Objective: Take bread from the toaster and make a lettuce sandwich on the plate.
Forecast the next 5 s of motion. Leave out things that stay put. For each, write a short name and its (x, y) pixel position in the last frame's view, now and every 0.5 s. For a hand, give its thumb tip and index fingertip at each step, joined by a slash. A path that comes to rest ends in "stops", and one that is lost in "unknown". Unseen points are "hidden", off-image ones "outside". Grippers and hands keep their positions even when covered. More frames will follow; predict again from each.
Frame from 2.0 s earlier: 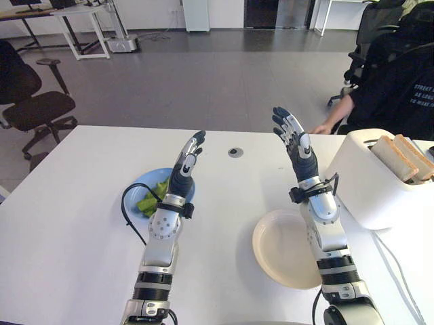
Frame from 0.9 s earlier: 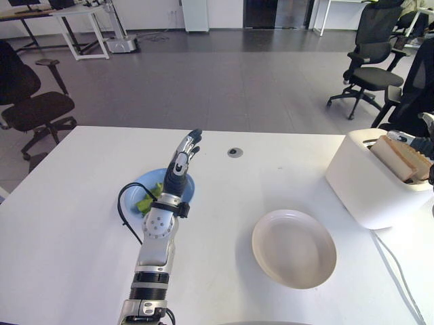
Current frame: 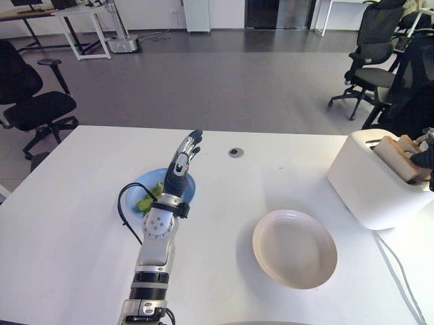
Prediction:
slice of white bread: (413, 162) (409, 83) (361, 152) (312, 221) (293, 248) stops
green lettuce leaf: (157, 197) (157, 197) (157, 197) (157, 197) (159, 196) (163, 194) (183, 199) (227, 215) (271, 232) (289, 238) (289, 238)
left robot hand: (184, 154)/(199, 131) (182, 154)/(198, 131) (187, 156)/(197, 132) (191, 158)/(196, 132) (184, 169)/(186, 145) (170, 185)/(168, 165) (181, 202)/(180, 182) (232, 221)/(233, 193) (282, 240)/(287, 204) (292, 229)/(297, 193) (275, 198)/(278, 167)
right robot hand: (408, 154)/(417, 141) (416, 72)/(426, 64) (370, 118)/(369, 110) (324, 164)/(312, 157) (305, 181)/(288, 172) (304, 178)/(286, 167) (304, 174)/(287, 162) (308, 168)/(291, 156) (311, 162)/(296, 150) (332, 159)/(326, 146) (366, 158)/(372, 144)

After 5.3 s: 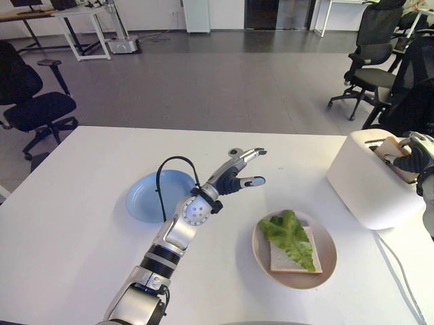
slice of white bread: (294, 249) (294, 249) (294, 249) (293, 249) (291, 248) (279, 238) (261, 223) (261, 224) (260, 188) (261, 174) (262, 170)
slice of white bread: (397, 164) (353, 158) (314, 204) (303, 234) (293, 238) (278, 229) (259, 213) (258, 215) (258, 182) (260, 167) (261, 162)
green lettuce leaf: (289, 238) (289, 238) (289, 239) (287, 239) (283, 238) (271, 228) (253, 212) (252, 213) (252, 181) (254, 167) (255, 162)
beige round plate: (294, 249) (294, 249) (294, 249) (293, 249) (290, 248) (278, 238) (259, 222) (258, 223) (257, 188) (258, 173) (259, 168)
left robot hand: (264, 180)/(267, 152) (265, 183)/(266, 155) (263, 185)/(264, 158) (272, 209)/(282, 185) (289, 248)/(314, 228) (285, 250)/(313, 234) (267, 226)/(290, 213) (246, 268)/(258, 256) (247, 227)/(253, 218) (221, 173)/(242, 158) (201, 143)/(233, 122)
right robot hand: (386, 158)/(400, 143) (349, 150)/(352, 126) (308, 191)/(295, 168) (293, 220)/(275, 204) (283, 224)/(266, 209) (300, 195)/(266, 187) (334, 146)/(271, 146) (291, 275)/(277, 266) (276, 227)/(270, 220) (301, 166)/(279, 152) (323, 135)/(288, 114)

